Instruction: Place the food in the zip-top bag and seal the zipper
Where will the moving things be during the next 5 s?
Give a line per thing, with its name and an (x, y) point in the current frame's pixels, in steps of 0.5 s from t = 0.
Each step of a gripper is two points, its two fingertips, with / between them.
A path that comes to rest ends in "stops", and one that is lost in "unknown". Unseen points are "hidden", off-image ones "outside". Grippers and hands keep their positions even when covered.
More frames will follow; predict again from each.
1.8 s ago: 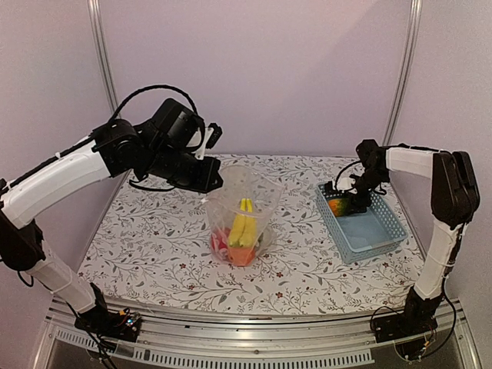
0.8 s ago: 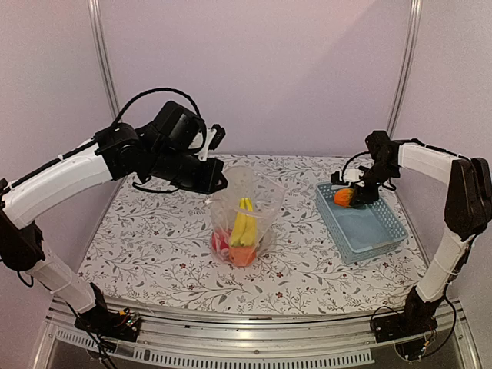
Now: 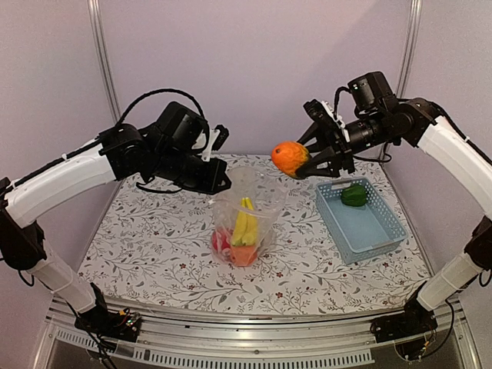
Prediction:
clear zip-top bag: (246, 214) (246, 214) (245, 215) (242, 218) (236, 214) (235, 213) (246, 224) (247, 222) stops
orange-green mango: (291, 160) (265, 173) (238, 224) (241, 230) (238, 223) (240, 215) (254, 224) (254, 225) (253, 229) stops
yellow bananas: (245, 224) (245, 225) (246, 226) (245, 226) (238, 224) (235, 226) (249, 235) stops
red apple: (221, 242) (221, 242) (221, 242) (221, 242) (213, 239) (207, 241) (221, 252) stops
orange fruit: (243, 254) (243, 254) (243, 255) (243, 256) (234, 255) (228, 257) (243, 266) stops
robot's left gripper: (230, 186)/(230, 186) (229, 186)/(229, 186) (227, 188)/(227, 188) (226, 187)/(226, 187) (213, 198)/(216, 198) (218, 169)/(225, 170) (223, 186)/(235, 190) (234, 181)/(237, 183) (238, 183)/(238, 183) stops
robot's right gripper: (298, 171)/(291, 153) (270, 176)/(262, 162) (260, 185)/(257, 166) (270, 234)/(262, 210) (262, 209)/(262, 209) (270, 208)/(270, 208) (271, 213)/(271, 213) (271, 213)/(267, 202) (318, 174)/(318, 155) (351, 183)/(354, 171) (355, 189)/(357, 179)

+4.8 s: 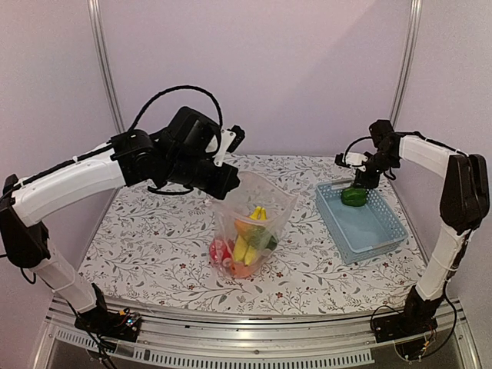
clear zip-top bag: (250, 222) (250, 222) (250, 222) (250, 222) (250, 223) (251, 224) (249, 226) (245, 229) (243, 232) stops
orange-green mango: (252, 231) (252, 231) (252, 231) (252, 231) (253, 232) (254, 234) (253, 232) (252, 230) (252, 227) (254, 225) (256, 222)
green bell pepper: (354, 197) (355, 197) (356, 197) (346, 184) (319, 164) (279, 176) (261, 204) (253, 232) (249, 245) (252, 243) (254, 240)
robot's left gripper: (238, 184)/(238, 184) (238, 184)/(238, 184) (238, 184)/(238, 184) (238, 184)/(239, 184) (239, 186)/(240, 186) (242, 186)/(243, 187) (241, 185)/(242, 185) (240, 184)/(241, 184) (237, 182)/(238, 183) (235, 183)/(237, 183) (182, 180)/(199, 186)
robot's right gripper: (355, 186)/(357, 176) (354, 195)/(356, 185) (355, 200)/(358, 186) (359, 200)/(361, 188) (317, 159)/(316, 143) (284, 175)/(276, 157) (269, 186)/(265, 164) (264, 222)/(257, 196) (245, 245)/(242, 217) (229, 228)/(231, 214) (247, 222)/(247, 222)

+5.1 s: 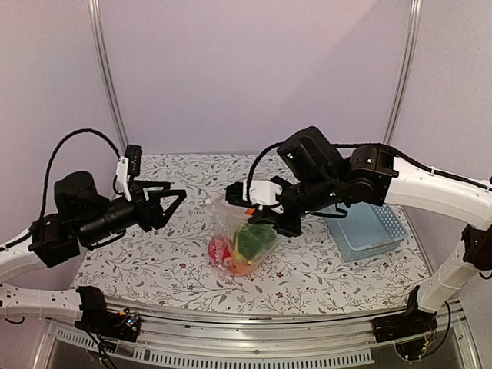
clear zip-top bag: (243, 234) (248, 234) (251, 234) (255, 234) (258, 232) (240, 221) (242, 228) (242, 232) stops
orange-green mango: (256, 221) (261, 223) (265, 225) (269, 227) (273, 223) (247, 216) (249, 222) (248, 225) stops
green bell pepper: (254, 240) (260, 240) (263, 240) (267, 240) (270, 236) (250, 227) (250, 237) (245, 241) stops
yellow bananas: (244, 241) (248, 241) (251, 242) (253, 243) (254, 239) (231, 232) (230, 238) stops
red apple: (220, 249) (224, 252) (226, 254) (229, 255) (229, 255) (203, 252) (200, 254) (197, 251) stops
orange fruit: (241, 264) (245, 266) (248, 268) (251, 269) (252, 268) (230, 262) (225, 265) (218, 266) stops
robot's left gripper: (173, 187)/(188, 194) (192, 212)/(205, 225) (221, 204)/(230, 215) (230, 204)/(235, 212) (234, 205)/(234, 205) (231, 190)/(231, 190) (231, 200)/(232, 202) (223, 200)/(225, 203) (218, 200)/(221, 204) (218, 205)/(219, 206) (221, 197)/(222, 199)
robot's right gripper: (251, 221)/(251, 221) (262, 226)/(262, 226) (264, 224)/(264, 224) (269, 216)/(269, 216) (272, 209)/(272, 209) (270, 191)/(270, 178) (252, 195)/(248, 171) (232, 211)/(228, 190) (230, 199)/(230, 197) stops

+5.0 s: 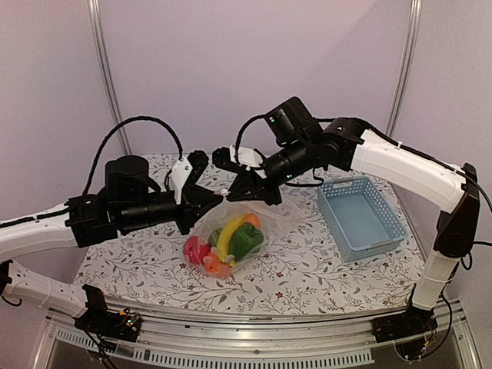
clear zip-top bag: (241, 232) (242, 232) (242, 233) (241, 234) (238, 234) (237, 234) (238, 234) (240, 222) (244, 180) (257, 210) (263, 218)
orange-green mango: (250, 226) (251, 225) (251, 227) (250, 228) (252, 227) (251, 227) (249, 228) (256, 223) (258, 178) (282, 217) (283, 223)
green bell pepper: (245, 241) (248, 240) (247, 242) (245, 244) (244, 240) (241, 239) (235, 240) (237, 230) (241, 184) (260, 218) (266, 227)
yellow bananas: (227, 239) (229, 238) (228, 238) (227, 240) (228, 240) (226, 241) (227, 245) (233, 239) (239, 195) (258, 208) (261, 211)
red apple: (196, 250) (197, 253) (196, 251) (195, 251) (198, 254) (197, 254) (198, 254) (204, 251) (216, 200) (228, 191) (228, 191)
orange fruit: (217, 265) (221, 266) (218, 266) (216, 267) (218, 268) (218, 267) (218, 267) (225, 262) (234, 210) (238, 210) (238, 212)
robot's left gripper: (221, 198)/(222, 199) (224, 200)/(225, 202) (224, 202)/(224, 202) (220, 202)/(220, 202) (213, 204)/(213, 204) (207, 203)/(207, 203) (204, 203)/(204, 203) (204, 187)/(204, 187) (214, 154)/(214, 154) (214, 237)/(216, 247) (212, 173)/(222, 186)
robot's right gripper: (228, 200)/(228, 197) (228, 201)/(227, 195) (227, 200)/(227, 198) (230, 201)/(230, 199) (264, 209)/(263, 207) (297, 211)/(297, 209) (305, 212)/(305, 210) (305, 195)/(305, 193) (302, 157)/(302, 156) (320, 272)/(316, 259) (319, 200)/(319, 186)

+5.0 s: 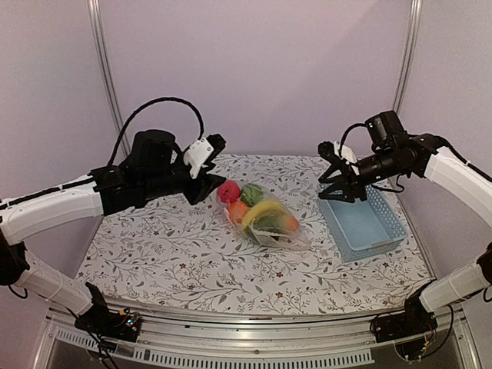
clear zip-top bag: (263, 218) (263, 218) (263, 218) (263, 218) (267, 217) (287, 223) (286, 228) (282, 228) (279, 232) (280, 237) (280, 237)
orange-green mango: (283, 223) (283, 223) (283, 223) (283, 223) hidden (311, 221) (308, 229) (303, 229) stops
green bell pepper: (266, 228) (266, 228) hidden hidden hidden (289, 226) (283, 230) (278, 230) (274, 233) (268, 238) (268, 238)
yellow bananas: (261, 211) (261, 211) hidden hidden hidden (281, 239) (283, 249) (280, 250) (281, 251) (285, 248) (285, 249)
red apple: (228, 191) (228, 191) (228, 191) (228, 191) (232, 198) (245, 246) (247, 259) (245, 259) (248, 261) stops
orange fruit: (238, 212) (238, 212) (238, 212) (238, 212) hidden (265, 257) (268, 270) (266, 270) (271, 272) (275, 273) (276, 273)
robot's left gripper: (214, 169)/(224, 181) (246, 160)/(258, 177) (270, 226)/(271, 251) (271, 236)/(269, 246) (279, 214)/(279, 215) (279, 187)/(279, 187) (261, 190)/(261, 190) (258, 190)/(258, 190) (294, 148)/(306, 168) (323, 180)/(330, 192) (331, 184)/(336, 191)
robot's right gripper: (320, 196)/(320, 182) (366, 127)/(381, 116) (359, 186)/(365, 171) (358, 209)/(361, 192) (356, 215)/(357, 199) (356, 210)/(354, 192) (335, 206)/(333, 199) (331, 197)/(331, 197) (326, 195)/(326, 195) stops

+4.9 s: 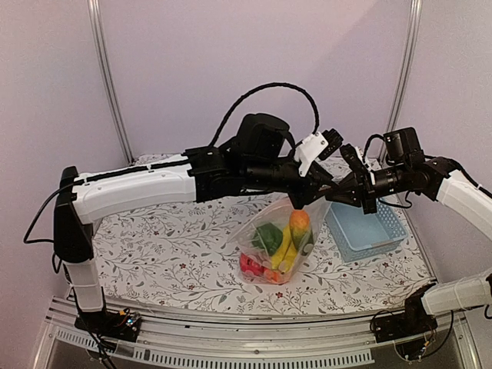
clear zip-top bag: (280, 237) (281, 237) (284, 234) (290, 234) (306, 225) (302, 224) (302, 230) (309, 244) stops
orange-green mango: (300, 229) (302, 230) (305, 229) (306, 228) (317, 222) (315, 225) (316, 229) (323, 238) (323, 238) (317, 243) (317, 246)
green bell pepper: (268, 238) (270, 237) (275, 234) (279, 234) (295, 230) (291, 231) (292, 234) (295, 244) (296, 244) (288, 247) (288, 249)
yellow bananas: (285, 248) (286, 250) (288, 252) (294, 251) (317, 240) (315, 241) (314, 246) (311, 258) (311, 258) (306, 261) (306, 264)
red apple: (251, 263) (253, 262) (258, 261) (264, 261) (283, 258) (281, 258) (280, 258) (281, 261) (280, 261) (274, 261) (273, 264)
orange fruit: (275, 273) (277, 273) (282, 273) (289, 271) (310, 265) (306, 267) (306, 269) (305, 273) (305, 273) (298, 274) (298, 276)
robot's left gripper: (332, 180)/(337, 188) (333, 189)/(334, 191) (313, 194)/(314, 196) (298, 195)/(300, 197) (252, 211)/(254, 213) (245, 210)/(247, 213) (260, 201)/(264, 206) (235, 221)/(240, 229) (257, 234)/(267, 249) (263, 222)/(271, 234) (253, 223)/(264, 241)
robot's right gripper: (326, 197)/(326, 197) (327, 197)/(327, 197) (331, 194)/(331, 194) (334, 190)/(334, 190) (351, 177)/(351, 177) (350, 178)/(350, 167) (317, 199)/(313, 168) (296, 224)/(294, 218) (300, 224)/(299, 220) (300, 219)/(299, 215) (302, 213)/(302, 213)

